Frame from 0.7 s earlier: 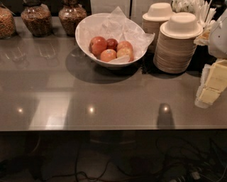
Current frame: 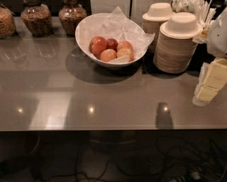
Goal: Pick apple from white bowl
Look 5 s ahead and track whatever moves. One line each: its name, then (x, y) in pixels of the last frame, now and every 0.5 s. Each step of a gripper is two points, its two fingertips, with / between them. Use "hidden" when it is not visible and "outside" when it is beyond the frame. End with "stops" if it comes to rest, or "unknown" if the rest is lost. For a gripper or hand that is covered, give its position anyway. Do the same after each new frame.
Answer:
robot gripper: (199, 103)/(195, 40) (176, 90)/(178, 30) (153, 77)/(161, 20) (137, 69)/(149, 13) (137, 69)/(148, 12) (123, 62)/(133, 6) (111, 55)/(118, 1) (104, 53)/(111, 1) (98, 47)/(103, 9) (94, 42)/(98, 20) (94, 45)/(97, 23)

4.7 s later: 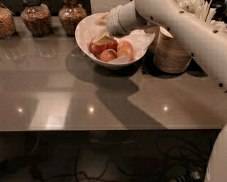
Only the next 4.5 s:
large red apple: (98, 45) (98, 45) (98, 45) (98, 45) (98, 45) (98, 45) (98, 45) (99, 44) (101, 42) (107, 38)
robot gripper: (94, 42)/(97, 22) (94, 46)/(97, 24) (93, 50)/(96, 26) (94, 53)/(97, 28) (94, 54)/(98, 30) (95, 55)/(99, 31) (95, 53)/(100, 32) (96, 53)/(100, 32) (99, 50)/(103, 28) (105, 48)/(108, 25)

